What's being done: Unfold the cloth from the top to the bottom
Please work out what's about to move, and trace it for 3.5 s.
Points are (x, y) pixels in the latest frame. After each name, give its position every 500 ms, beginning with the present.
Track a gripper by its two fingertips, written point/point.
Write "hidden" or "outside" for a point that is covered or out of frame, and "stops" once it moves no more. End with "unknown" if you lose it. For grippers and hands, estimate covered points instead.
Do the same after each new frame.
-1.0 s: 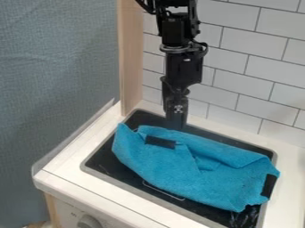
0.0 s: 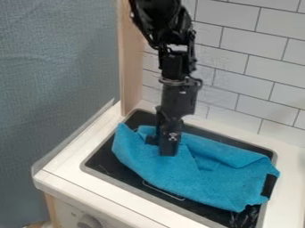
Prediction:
blue cloth: (196, 168) (196, 168) (196, 169) (195, 169) (194, 168) (188, 172) (184, 176) (181, 179)
black robot gripper: (168, 155)/(171, 143) (168, 153)/(170, 144) (167, 152)/(169, 146) (162, 153)/(163, 148) (152, 156)/(154, 151) (133, 174)/(136, 170) (119, 188)/(126, 180) (115, 195)/(130, 178)

